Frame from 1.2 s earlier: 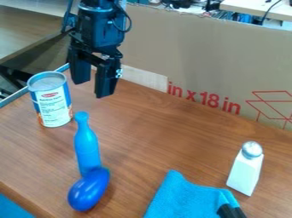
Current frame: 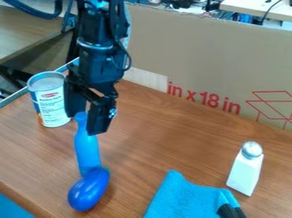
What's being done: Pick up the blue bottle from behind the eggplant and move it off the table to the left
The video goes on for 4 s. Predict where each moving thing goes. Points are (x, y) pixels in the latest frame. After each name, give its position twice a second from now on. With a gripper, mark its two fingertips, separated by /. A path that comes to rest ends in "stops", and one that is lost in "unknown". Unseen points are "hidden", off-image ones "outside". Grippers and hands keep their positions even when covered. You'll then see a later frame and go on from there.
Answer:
blue plastic bottle: (87, 146) (86, 146) (70, 140) (32, 124) hidden hidden hidden hidden hidden
black robot gripper: (75, 115)/(96, 133) (71, 124)/(87, 135) (53, 123)/(65, 130) (12, 108)/(24, 114) outside outside outside outside (16, 93)/(36, 119)

